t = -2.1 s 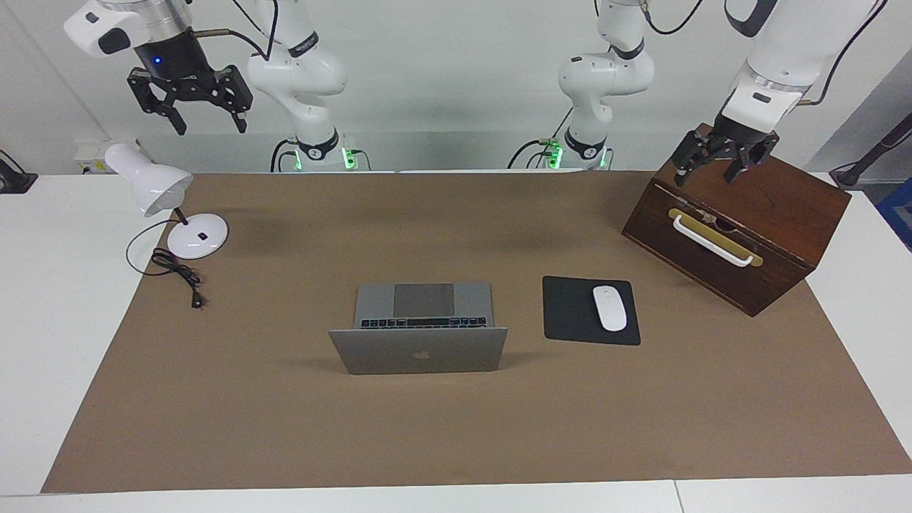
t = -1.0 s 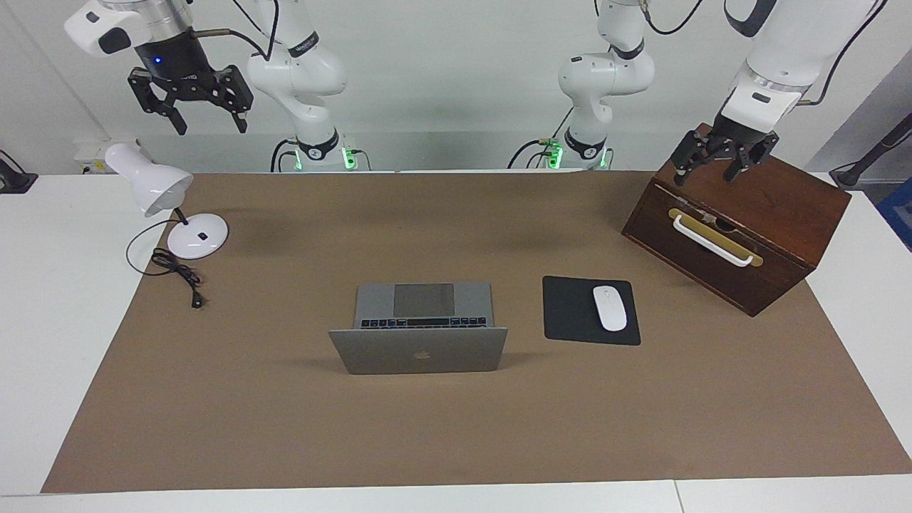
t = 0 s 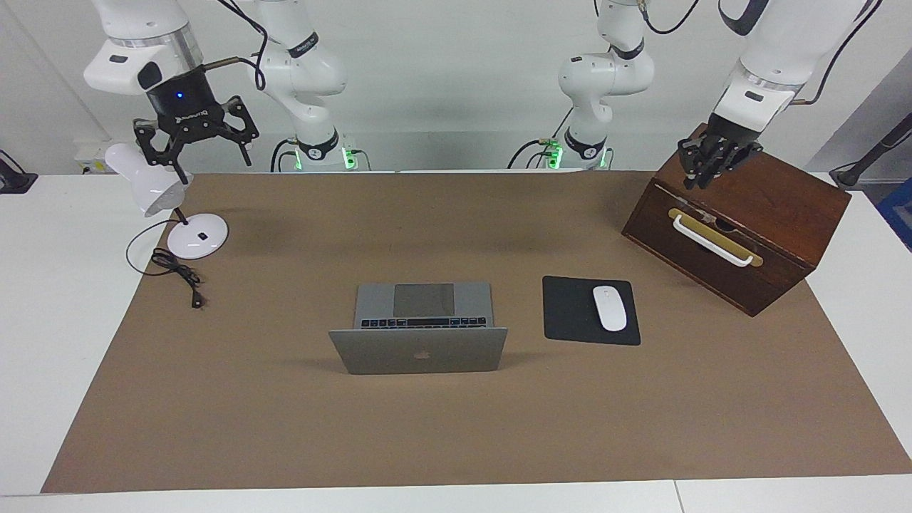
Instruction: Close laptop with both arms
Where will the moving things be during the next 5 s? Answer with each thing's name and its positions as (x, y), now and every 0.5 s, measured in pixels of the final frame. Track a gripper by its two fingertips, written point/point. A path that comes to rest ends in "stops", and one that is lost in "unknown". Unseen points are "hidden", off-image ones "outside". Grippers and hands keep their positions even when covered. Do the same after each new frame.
robot's left gripper: (688, 185)/(704, 184) (694, 186)/(695, 186) (659, 219)/(660, 219) (632, 228)/(632, 228) (597, 243)/(598, 243) (557, 248)/(557, 248) (527, 267)/(527, 267) (512, 282)/(513, 282) (485, 289)/(486, 289) (476, 291)/(477, 292) (474, 293)/(474, 293)
robot's right gripper: (187, 179)/(245, 164) (214, 199)/(265, 177) (231, 212)/(277, 185) (247, 227)/(287, 200) (263, 241)/(294, 210) (311, 250)/(331, 219) (330, 277)/(346, 244) (357, 298)/(369, 263) (367, 313)/(377, 276) (369, 329)/(379, 292) (383, 333)/(395, 296)

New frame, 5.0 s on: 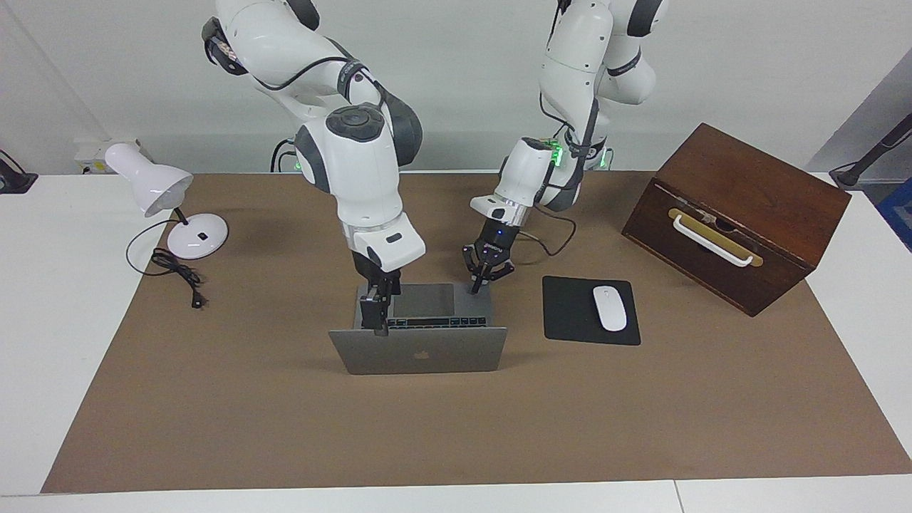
robot's right gripper: (382, 333)/(394, 296) (383, 340)/(396, 302) (391, 345)/(402, 307) (403, 343)/(413, 304) (414, 333)/(426, 296) (422, 320)/(433, 283) (425, 312)/(436, 274) (425, 310)/(437, 271) (423, 308)/(437, 269) (429, 302)/(444, 264) (434, 299)/(448, 263)

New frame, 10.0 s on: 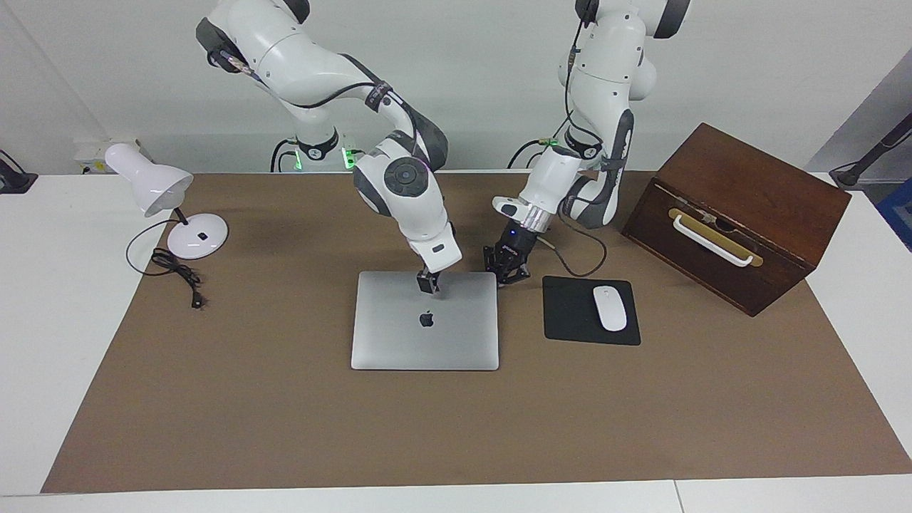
robot's left gripper: (490, 295)/(490, 295) (490, 295)/(490, 295) (491, 295)/(491, 295) (497, 298)/(498, 298) (497, 298)/(498, 298) (497, 298)/(498, 298) (497, 298)/(498, 298) (508, 299)/(508, 300) (538, 298)/(539, 298) (536, 295)/(537, 295) (536, 290)/(536, 290)
robot's right gripper: (436, 288)/(448, 255) (431, 283)/(444, 249) (421, 272)/(438, 237) (395, 257)/(418, 224) (383, 253)/(408, 221) (350, 232)/(384, 203) (302, 196)/(344, 170) (270, 165)/(316, 143) (260, 158)/(308, 137) (256, 146)/(304, 126) (247, 125)/(297, 108)

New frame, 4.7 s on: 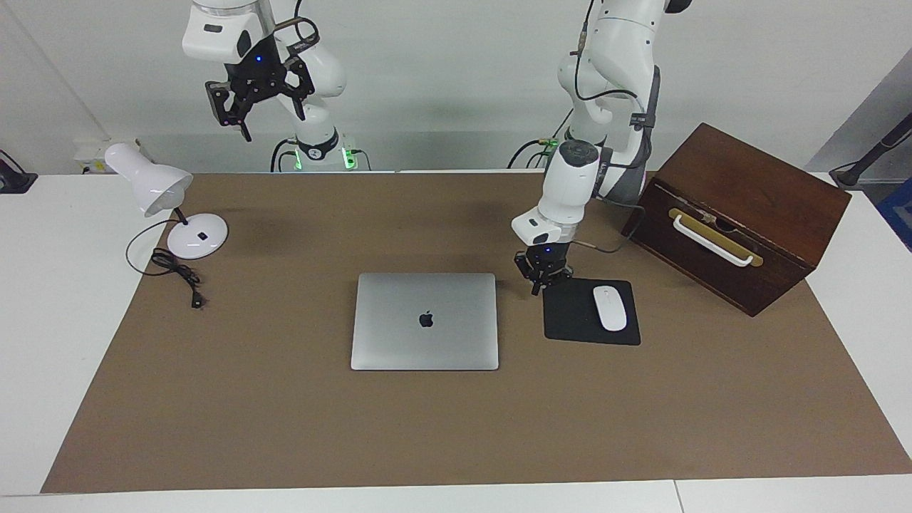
robot's left gripper: (535, 294)/(535, 294) (536, 289)/(536, 290) (541, 283)/(541, 283) (556, 276)/(557, 276) (589, 261)/(590, 261) (611, 243)/(611, 243) (631, 227)/(632, 227) (670, 205)/(670, 205) (697, 194)/(698, 194) (734, 184)/(735, 185) (736, 184)/(737, 184)
robot's right gripper: (249, 138)/(299, 119) (239, 123)/(290, 105) (217, 132)/(269, 115) (203, 182)/(256, 166) (204, 185)/(257, 169) (201, 176)/(255, 162) (198, 169)/(253, 156) stops

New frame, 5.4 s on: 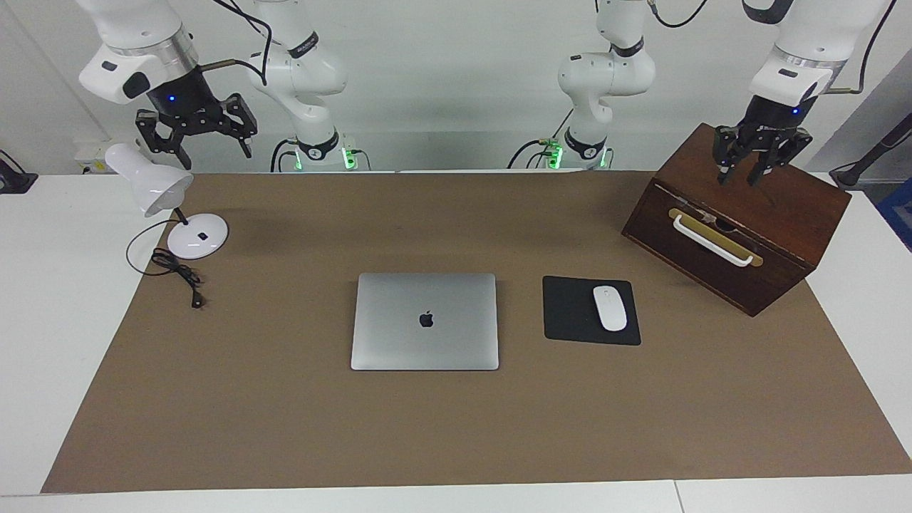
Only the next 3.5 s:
robot's left gripper: (725, 181)/(751, 182) (716, 175)/(767, 175) (716, 175)/(766, 175) (714, 175)/(764, 175) (705, 187)/(754, 188) (712, 192)/(762, 192) (707, 187)/(758, 187) (705, 187)/(754, 186)

